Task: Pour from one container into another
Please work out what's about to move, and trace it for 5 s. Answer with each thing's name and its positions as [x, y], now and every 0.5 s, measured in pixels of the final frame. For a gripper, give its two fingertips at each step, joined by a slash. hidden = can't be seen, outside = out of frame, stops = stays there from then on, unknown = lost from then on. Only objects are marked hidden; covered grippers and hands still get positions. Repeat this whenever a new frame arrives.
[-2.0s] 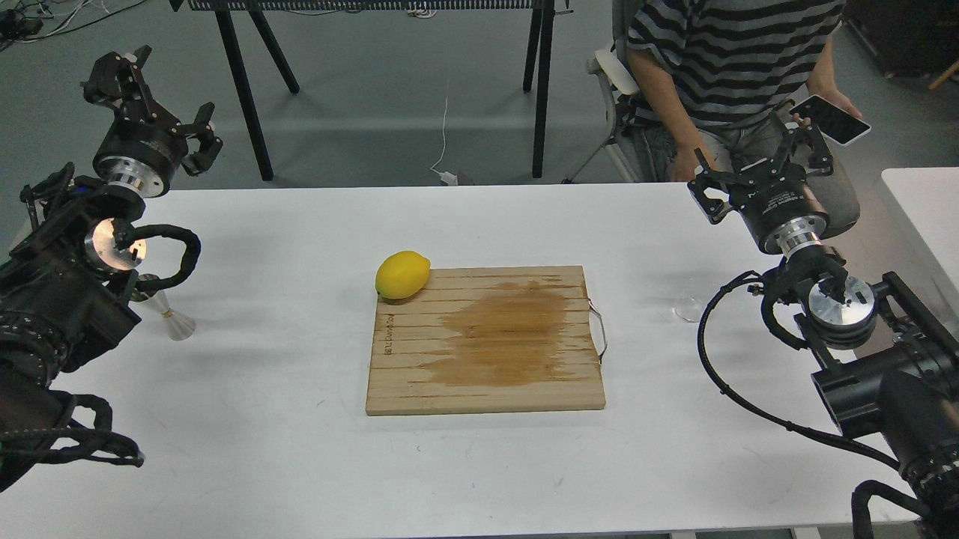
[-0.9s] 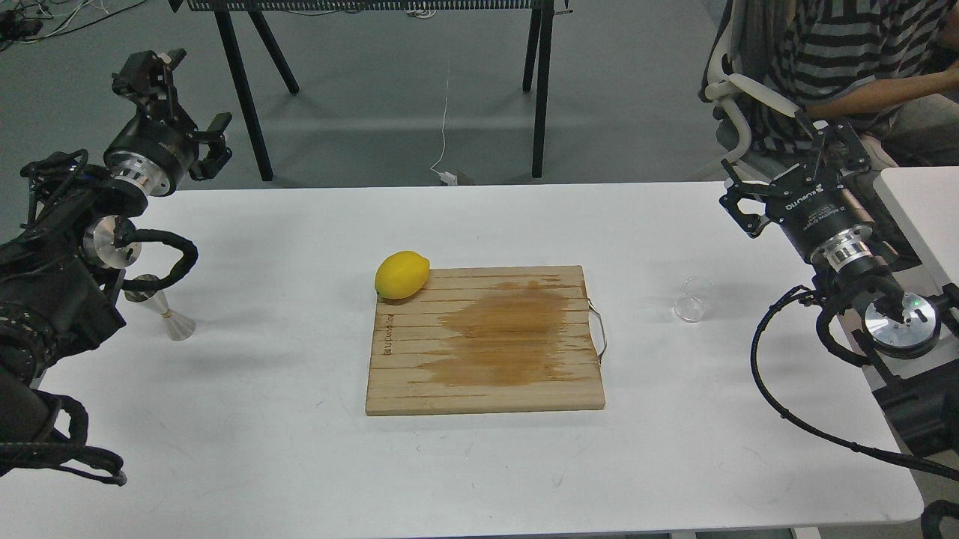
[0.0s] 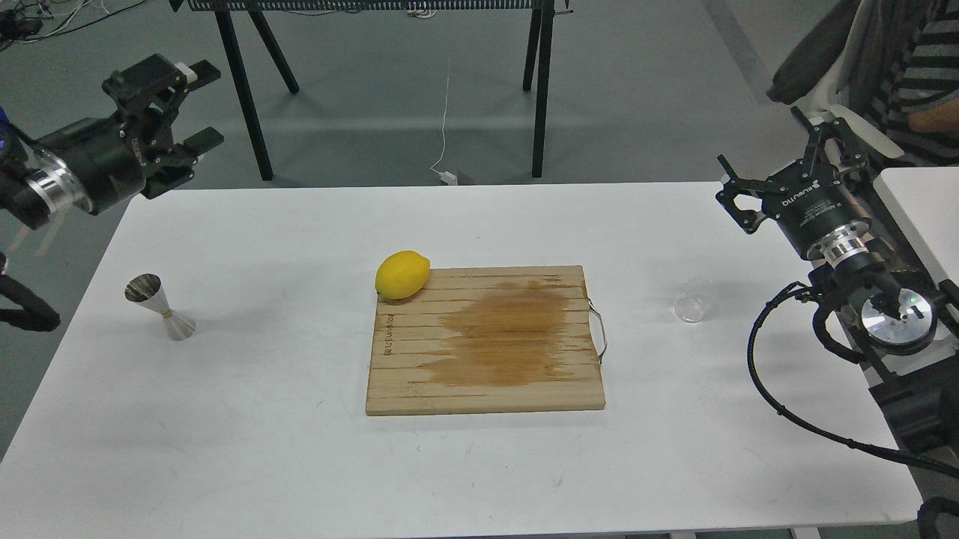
steel jigger: [160, 307] [160, 307] [160, 307] [160, 307] [160, 307] [157, 305] [156, 298] [186, 184] [339, 159] [512, 242] [557, 290]
robot's left gripper: [212, 79]/[212, 137] [209, 279]/[170, 294] [205, 356]/[152, 356] [192, 333]/[136, 336] [186, 305]/[129, 311] [185, 305]/[156, 308] [167, 303]/[166, 303] [199, 185]/[198, 185] [386, 173]/[385, 173] [531, 268]/[530, 267] [574, 293]/[573, 292]
robot's right gripper: [794, 111]/[726, 154] [802, 120]/[735, 162] [799, 128]/[733, 169] [801, 125]/[734, 166] [804, 123]/[737, 164] [804, 123]/[737, 164] [804, 123]/[737, 164] [807, 115]/[740, 157] [834, 118]/[765, 160] [847, 108]/[777, 151] [845, 110]/[776, 153]

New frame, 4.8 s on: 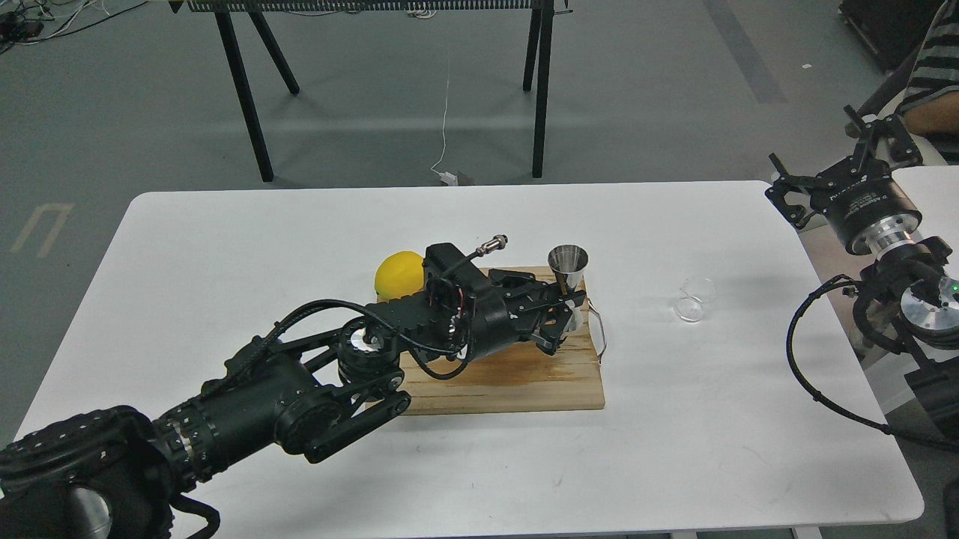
steel jigger: [568, 287] [539, 294] [512, 300] [507, 306] stops
robot's left gripper: [576, 295]/[575, 294] [525, 294]/[524, 293] [524, 310]/[516, 303] [531, 318]/[500, 291] [534, 325]/[497, 292] [537, 324]/[501, 291] [479, 315]/[443, 283] [384, 313]/[346, 281] [223, 167]/[187, 184] [184, 79]/[209, 134] [202, 68]/[244, 126]
robot's right gripper: [848, 110]/[778, 153] [847, 107]/[777, 150] [839, 107]/[771, 151] [837, 108]/[769, 152] [835, 104]/[767, 148] [833, 103]/[765, 147] [833, 103]/[764, 148] [833, 103]/[765, 148] [831, 100]/[763, 145] [828, 86]/[759, 135] [913, 120]/[830, 170]

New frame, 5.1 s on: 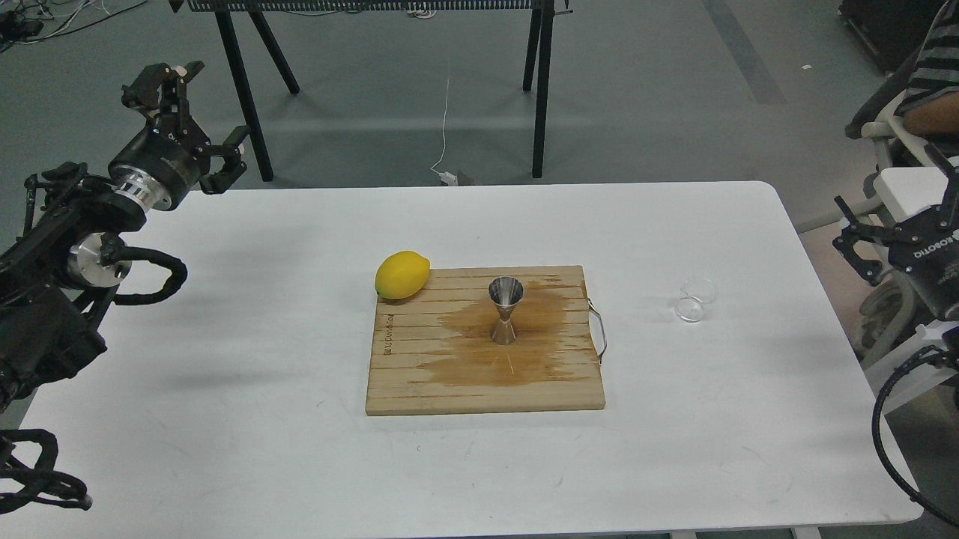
small clear glass cup: [694, 301] [694, 301] [694, 301] [694, 301] [694, 301] [694, 301] [694, 301] [684, 297] [653, 272] [629, 230] [558, 217]
robot's left gripper: [200, 67]/[242, 126] [196, 66]/[237, 125] [188, 62]/[231, 122] [187, 61]/[229, 120] [178, 55]/[221, 116] [171, 54]/[215, 115] [159, 51]/[204, 112] [154, 51]/[199, 112] [150, 49]/[195, 111] [149, 48]/[195, 109] [144, 38]/[191, 101]
robot's right gripper: [933, 160]/[849, 204] [881, 288]/[807, 306] [780, 297]/[717, 309] [748, 306]/[688, 316] [727, 306]/[669, 316] [729, 294]/[674, 304] [714, 288]/[675, 296] [692, 283]/[674, 287] [662, 259]/[644, 265] [629, 211]/[612, 223] [555, 200]/[541, 217]

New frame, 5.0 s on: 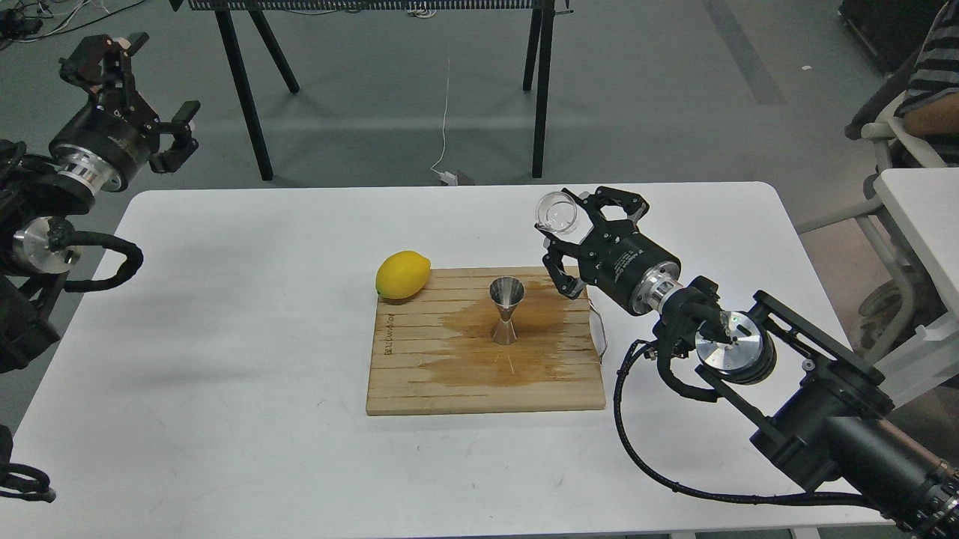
small clear glass cup: [559, 216] [529, 241] [532, 252] [529, 257] [525, 256] [522, 255] [519, 252] [513, 254] [511, 254] [509, 249] [506, 247]
robot's left gripper: [144, 38]/[191, 101] [138, 35]/[186, 98] [136, 32]/[184, 95] [132, 31]/[181, 94] [132, 31]/[181, 94] [124, 29]/[174, 93] [123, 29]/[173, 92] [118, 26]/[168, 90] stops
robot's right gripper: [557, 199]/[543, 216] [527, 220]/[518, 240] [528, 234]/[523, 255] [524, 238]/[522, 259] [518, 242]/[518, 262] [513, 237]/[516, 256] [512, 232]/[516, 251] [500, 241]/[506, 258] stops

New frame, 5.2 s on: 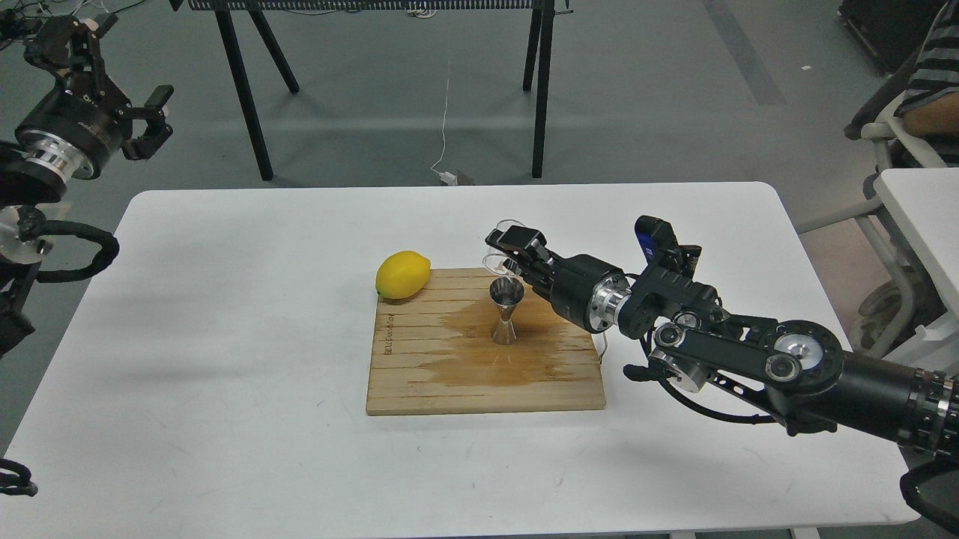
small clear glass cup: [505, 249] [509, 244] [513, 225] [599, 165] [689, 162] [713, 233] [727, 283] [722, 301] [724, 307] stops
robot's left gripper: [114, 20]/[165, 85] [113, 20]/[164, 85] [111, 13]/[163, 78] [100, 8]/[153, 75] [99, 8]/[152, 75] [99, 6]/[152, 73] [97, 6]/[150, 73] [96, 5]/[150, 72] [85, 2]/[140, 69] stops
robot's right gripper: [494, 239]/[503, 254] [497, 236]/[508, 249] [498, 229]/[508, 243] [558, 130]/[554, 154] [743, 146]/[717, 157] [744, 234]/[716, 237] [745, 280]/[716, 280] [745, 293]/[702, 292] [753, 304]/[698, 302] stops

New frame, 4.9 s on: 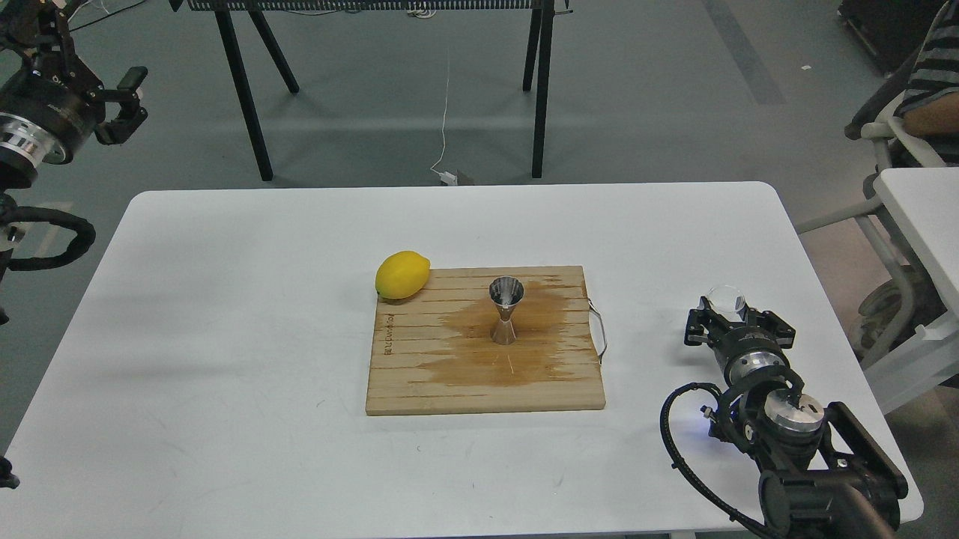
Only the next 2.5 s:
robot's right gripper: [756, 305]/[696, 302] [754, 308]/[694, 306] [740, 306]/[705, 305] [756, 308]/[696, 306] [756, 303]/[696, 301] [789, 228]/[722, 232]

